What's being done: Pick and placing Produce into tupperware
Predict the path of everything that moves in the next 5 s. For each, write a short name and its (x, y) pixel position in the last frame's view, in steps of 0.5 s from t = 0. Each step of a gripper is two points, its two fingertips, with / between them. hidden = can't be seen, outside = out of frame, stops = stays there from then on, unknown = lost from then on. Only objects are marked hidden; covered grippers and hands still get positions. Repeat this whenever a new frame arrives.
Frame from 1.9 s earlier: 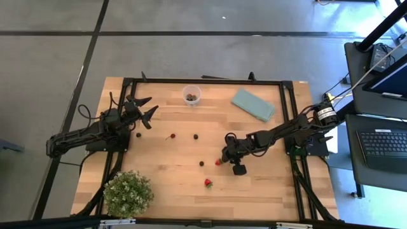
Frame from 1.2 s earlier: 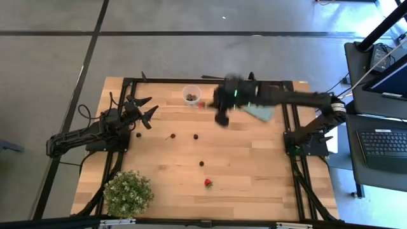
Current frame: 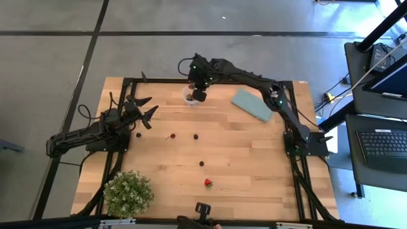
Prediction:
red strawberry: (192, 87) (195, 92) (194, 92) (194, 94) (193, 95) (192, 96) (193, 97) hidden hidden hidden (193, 97)
robot's right gripper: (196, 87)/(196, 87) (199, 93)/(199, 93) (199, 93)/(199, 93) (197, 94)/(197, 94) (195, 96)/(195, 95) (195, 96)/(195, 95) (194, 93)/(195, 89) (191, 100)/(191, 95) (181, 123)/(180, 119) (190, 137)/(189, 133) (195, 142)/(194, 137)

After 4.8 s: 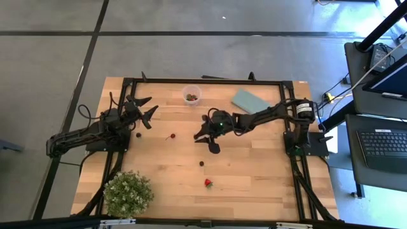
dark blackberry: (196, 137) (196, 137) (196, 137) (196, 137) (196, 137) (194, 131) (193, 116) (193, 74) hidden hidden hidden
robot's right gripper: (195, 142)/(194, 138) (195, 143)/(193, 136) (194, 139)/(193, 130) (194, 140)/(193, 132) (193, 143)/(192, 134) (194, 141)/(194, 135) (188, 119)/(188, 114) (190, 71)/(192, 67) (191, 89)/(192, 85) (191, 93)/(193, 90) (191, 93)/(193, 89)

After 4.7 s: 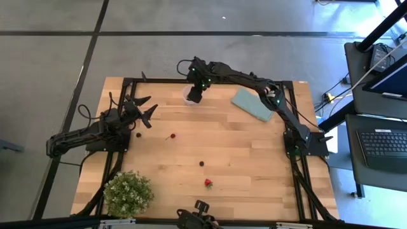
robot's right gripper: (191, 93)/(193, 89) (190, 92)/(192, 88) (189, 93)/(192, 87) (188, 95)/(188, 87) (201, 123)/(198, 112) (205, 155)/(201, 149) (205, 158)/(203, 154) (205, 165)/(204, 162) (205, 164)/(204, 160) (207, 168)/(204, 156) (204, 167)/(201, 155)

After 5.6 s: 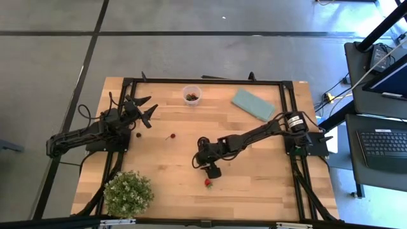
dark blackberry: hidden hidden hidden hidden (193, 131) hidden hidden hidden hidden (192, 99) (192, 99)
robot's right gripper: (200, 170)/(197, 158) (202, 169)/(199, 160) (203, 168)/(201, 161) (202, 165)/(201, 161) (189, 120)/(189, 116) (186, 83)/(188, 79) (188, 94)/(190, 91) (190, 97)/(191, 94) (189, 98)/(191, 93) (186, 91)/(187, 84) (203, 113)/(204, 107)

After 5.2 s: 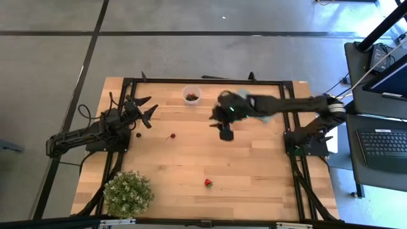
red strawberry: (209, 183) (209, 183) (209, 183) (209, 183) (209, 183) (209, 183) (209, 183) (208, 182) (208, 181) (204, 162) (205, 109)
robot's right gripper: (209, 125)/(209, 118) (213, 152)/(211, 144) (213, 155)/(211, 144) (215, 162)/(212, 147) (205, 180)/(201, 166) (206, 193)/(204, 179) (205, 190)/(205, 177) (206, 189)/(206, 177) (206, 186)/(206, 180) (202, 178)/(202, 172) (201, 113)/(203, 107)

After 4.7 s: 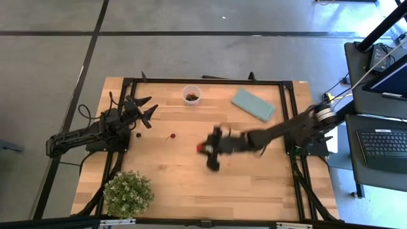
red strawberry: (201, 149) (207, 83) hidden hidden hidden hidden hidden hidden (193, 96) stops
robot's right gripper: (197, 153)/(198, 147) (202, 88)/(205, 83) (189, 79)/(191, 74) (194, 93)/(196, 89) (193, 94)/(196, 90) (191, 95)/(193, 92) (190, 95)/(193, 91) (189, 97)/(193, 89) (196, 70)/(200, 59) (232, 74)/(238, 60) (246, 103)/(251, 91)

